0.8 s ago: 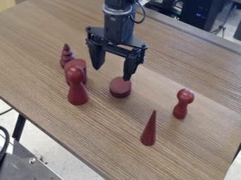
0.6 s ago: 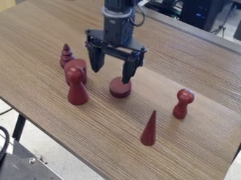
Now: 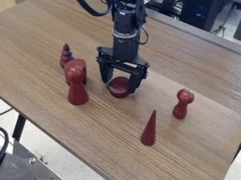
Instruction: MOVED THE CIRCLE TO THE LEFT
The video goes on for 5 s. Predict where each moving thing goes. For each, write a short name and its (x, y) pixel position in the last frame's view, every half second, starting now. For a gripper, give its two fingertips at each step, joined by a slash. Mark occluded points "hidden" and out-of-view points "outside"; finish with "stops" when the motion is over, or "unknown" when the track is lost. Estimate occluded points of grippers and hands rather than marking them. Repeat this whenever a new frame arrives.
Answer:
dark red wooden disc: (120, 87) (119, 86) (113, 78) (111, 66) (89, 44) (66, 33) (44, 40) (41, 49) (41, 55) (44, 57) (45, 57)
black robot gripper: (106, 83)/(131, 93) (108, 85)/(130, 92) (101, 76)/(124, 83) (100, 64)/(123, 72) (78, 43)/(101, 48) (55, 34)/(77, 36) (32, 41)/(55, 41) (29, 50)/(52, 50) (28, 56)/(55, 55) (34, 45)/(64, 45) (46, 27)/(77, 32)

